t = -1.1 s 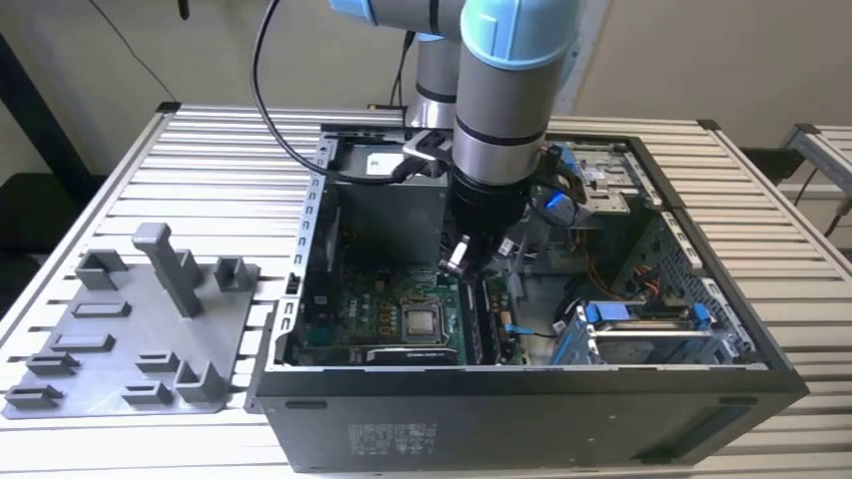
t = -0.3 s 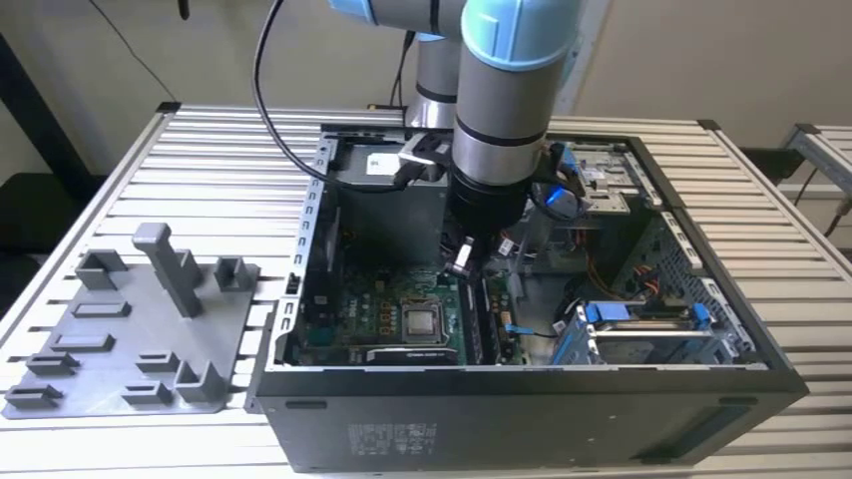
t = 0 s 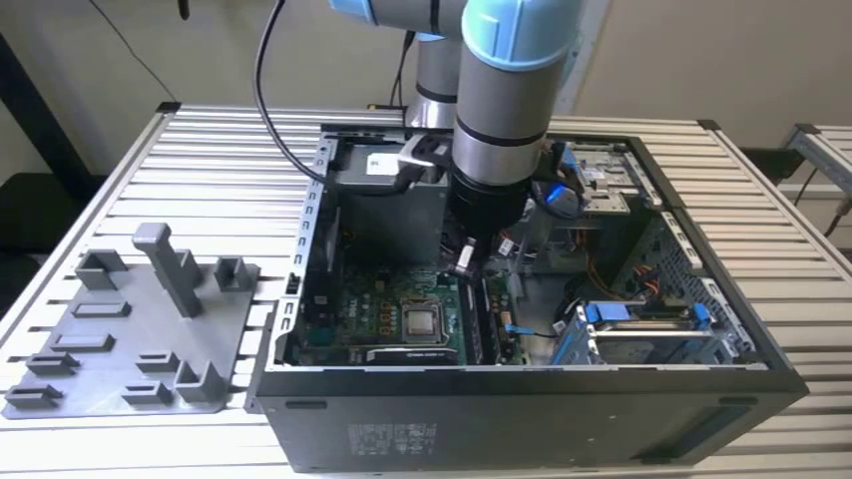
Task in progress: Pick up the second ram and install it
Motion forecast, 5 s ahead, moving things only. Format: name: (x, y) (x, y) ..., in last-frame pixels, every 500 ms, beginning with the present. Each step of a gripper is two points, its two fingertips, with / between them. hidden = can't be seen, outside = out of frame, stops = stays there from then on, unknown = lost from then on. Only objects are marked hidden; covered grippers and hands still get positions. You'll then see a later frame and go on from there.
gripper: (473, 280)/(472, 281) (472, 280)/(472, 280) (471, 280)/(471, 280) (470, 280)/(470, 280) (470, 280)/(470, 280) (472, 280)/(472, 280) (475, 283)/(475, 283) (477, 296)/(477, 296) (477, 299)/(477, 299) (475, 303)/(475, 304) (473, 308)/(473, 308)

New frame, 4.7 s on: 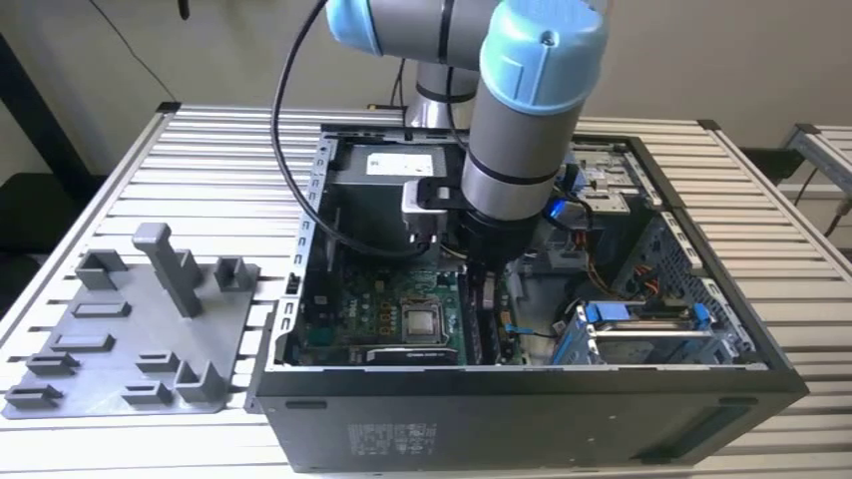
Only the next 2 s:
gripper: (474, 305)/(474, 306) (472, 309)/(472, 309) (474, 301)/(474, 301) (476, 289)/(476, 290) (479, 277)/(479, 277)

